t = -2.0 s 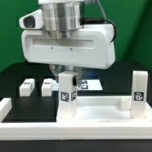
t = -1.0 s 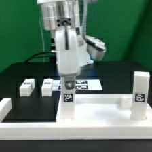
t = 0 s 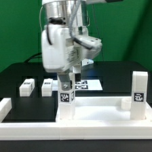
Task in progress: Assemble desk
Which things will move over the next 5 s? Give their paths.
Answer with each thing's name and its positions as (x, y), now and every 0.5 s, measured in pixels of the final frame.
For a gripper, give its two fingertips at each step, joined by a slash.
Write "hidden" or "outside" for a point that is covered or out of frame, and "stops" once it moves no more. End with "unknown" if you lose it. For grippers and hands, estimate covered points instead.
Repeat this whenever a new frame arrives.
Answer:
white desk top: (104, 112) (104, 112) (104, 112) (104, 112) (104, 112) (104, 112) (104, 112) (104, 112) (103, 112) (103, 112) (101, 110)
gripper: (77, 81)/(71, 88) (96, 62)/(90, 67) (97, 64)/(93, 69) (105, 70)/(104, 76) (98, 76)/(98, 83) (96, 79)/(97, 86) (97, 91)/(98, 100) (101, 98)/(102, 108) (102, 102)/(102, 103) (102, 102)/(102, 103) (98, 100)/(99, 101)

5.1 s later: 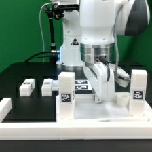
white desk top: (101, 110) (91, 107) (90, 105) (94, 105) (97, 104) (91, 102) (85, 101) (81, 102) (78, 100) (82, 101) (88, 103)
white desk leg: (67, 96) (78, 95) (96, 93) (112, 91) (122, 90) (123, 84) (118, 81) (114, 79) (111, 78) (113, 78) (117, 78)
white desk leg: (138, 93) (127, 85) (122, 80) (116, 77) (108, 76) (89, 73) (73, 74) hidden hidden hidden (63, 79)
gripper: (95, 99)/(96, 100) (83, 98)/(85, 98) (73, 100)/(75, 100) (67, 101)/(69, 101) (68, 101)/(70, 101) (63, 102)/(65, 101) (62, 104)/(64, 104) (68, 107)/(69, 106) (66, 105)/(66, 104) (79, 106)/(80, 105) (84, 108)/(85, 108)

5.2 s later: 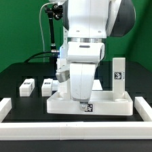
white desk top: (90, 103) (98, 108) (103, 111) stops
white desk leg: (119, 78) (125, 82) (128, 85) stops
white desk leg: (63, 79) (67, 82) (68, 85) (68, 86) stops
gripper: (84, 109)/(84, 108) (98, 118)/(98, 117) (98, 121)/(98, 120) (97, 124)/(97, 116) (97, 126)/(96, 115) (86, 113)/(88, 102) (60, 87)/(71, 80) (39, 86)/(61, 81) (11, 81)/(39, 79) (7, 82)/(33, 82) (8, 83)/(28, 85)

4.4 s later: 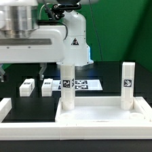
gripper: (8, 81)/(35, 80) (6, 82)/(27, 84) (7, 80)/(26, 80) (16, 77)/(33, 75) (23, 78)/(40, 78) (28, 81)/(45, 81) (35, 85)/(52, 85) (37, 87)/(53, 87) (42, 87)/(48, 87) (45, 87)/(45, 87) (41, 86)/(46, 86)

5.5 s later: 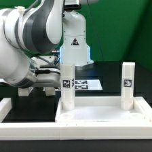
white desk leg: (50, 87) (50, 87) (50, 87) (50, 87) (51, 86) (53, 86) (49, 72) (55, 54) (72, 50) (84, 54) (94, 52)
gripper: (40, 87)/(56, 87) (40, 87)/(57, 87) (41, 87)/(58, 87) (42, 86)/(59, 86) (47, 86)/(54, 86) (47, 86)/(54, 86) (39, 71)/(46, 71) (55, 41)/(64, 41) (60, 45)/(69, 44) (79, 42)/(89, 41) (89, 34)/(101, 33)

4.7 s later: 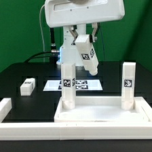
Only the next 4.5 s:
white desk leg: (87, 54) (99, 51) (110, 53) (114, 58) (126, 67) (133, 82) (137, 87) (141, 90) (141, 92) (141, 93)
gripper: (81, 43)/(91, 42) (97, 34)/(109, 33) (106, 37)/(119, 35) (110, 41)/(123, 41) (122, 49)/(135, 48) (128, 65)/(142, 65) (131, 69)/(144, 69) (135, 72)/(149, 72) (136, 75)/(149, 75) (130, 75)/outside

